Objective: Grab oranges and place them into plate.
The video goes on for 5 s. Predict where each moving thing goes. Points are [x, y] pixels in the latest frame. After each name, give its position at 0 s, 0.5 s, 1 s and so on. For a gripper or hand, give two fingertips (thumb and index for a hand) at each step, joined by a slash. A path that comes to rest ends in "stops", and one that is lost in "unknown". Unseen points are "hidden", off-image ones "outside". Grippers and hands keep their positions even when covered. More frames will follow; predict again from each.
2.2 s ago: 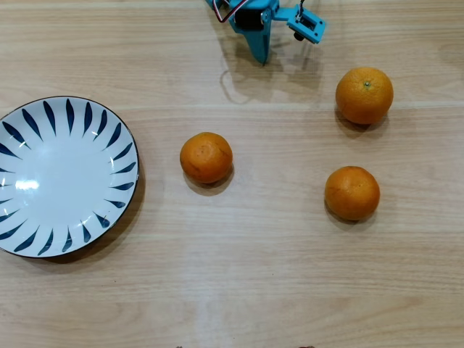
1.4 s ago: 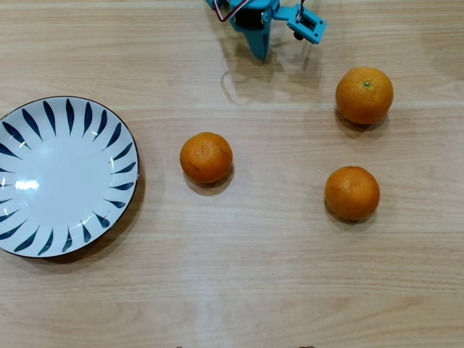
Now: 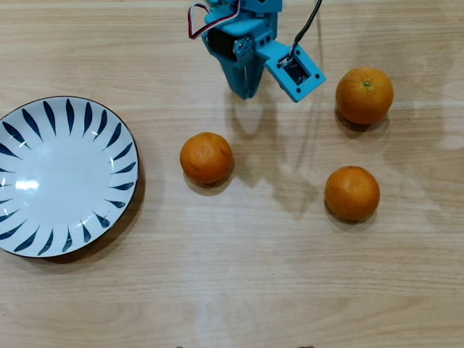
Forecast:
gripper: [250, 98]/[249, 98] [250, 104]/[246, 106] [247, 104]/[242, 106] [243, 110]/[215, 121] [228, 138]/[192, 148] [226, 149]/[185, 155] [247, 128]/[204, 133] [240, 143]/[200, 147] [239, 149]/[193, 153] [239, 159]/[196, 163] [236, 160]/[202, 163]

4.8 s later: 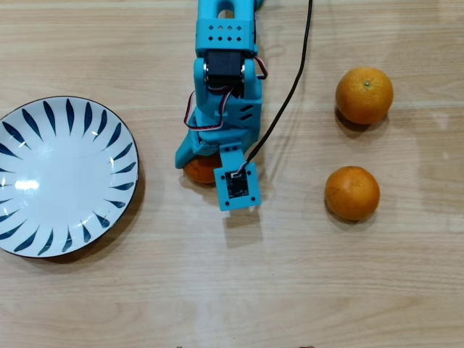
small orange with dark marks: [207, 159] [202, 154] [67, 138] [69, 156] [70, 173] stops
gripper: [236, 160]/[202, 163] [226, 157]/[187, 163] [99, 153]/[54, 148] [93, 167]/[43, 162] [121, 142]/[61, 142] [295, 66]/[244, 89] [334, 16]/[291, 44] [371, 2]/[331, 30] [394, 44]/[349, 69] [410, 65]/[357, 81] [391, 86]/[342, 99]

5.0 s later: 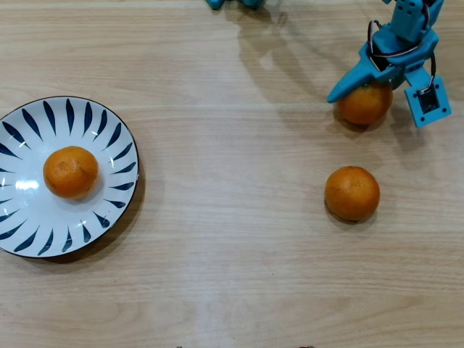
large orange with green stem: [364, 96] [362, 101] [354, 102] [294, 104] [130, 86] [45, 120] [22, 139] [7, 162] [8, 177] stops
operator's hand: outside outside outside outside outside [428, 46]/[431, 63] [417, 53]/[425, 72] [423, 54]/[432, 72] outside outside outside
gripper: [391, 86]/[342, 99] [392, 99]/[343, 115] [392, 96]/[356, 109] [320, 101]/[282, 120] [162, 96]/[114, 100] [77, 132]/[28, 129] [58, 135]/[3, 132] [65, 133]/[1, 130] [225, 73]/[156, 82] [324, 107]/[260, 124] [359, 130]/[297, 139]

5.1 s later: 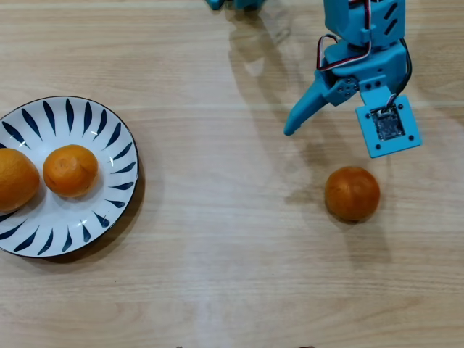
small smooth orange: [352, 193] [352, 193] [352, 193] [352, 193] [352, 193] [350, 194] [303, 182] [129, 118] [61, 102] [37, 129] [34, 131]
operator's hand: outside outside outside outside outside outside outside outside [444, 41]/[453, 57] [454, 43]/[463, 61] outside
gripper: [369, 130]/[308, 139] [391, 160]/[334, 170] [392, 181]/[338, 192] [371, 187]/[317, 197] [371, 189]/[334, 196] [370, 190]/[340, 196] [326, 187]/[295, 193] [139, 115]/[105, 111] [99, 114]/[63, 109] [105, 113]/[52, 109] [223, 70]/[221, 70]

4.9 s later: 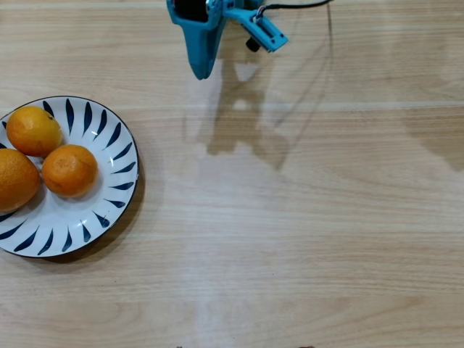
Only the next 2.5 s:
gripper: [206, 76]/[204, 77] [247, 78]/[246, 78] [249, 75]/[249, 75] stops

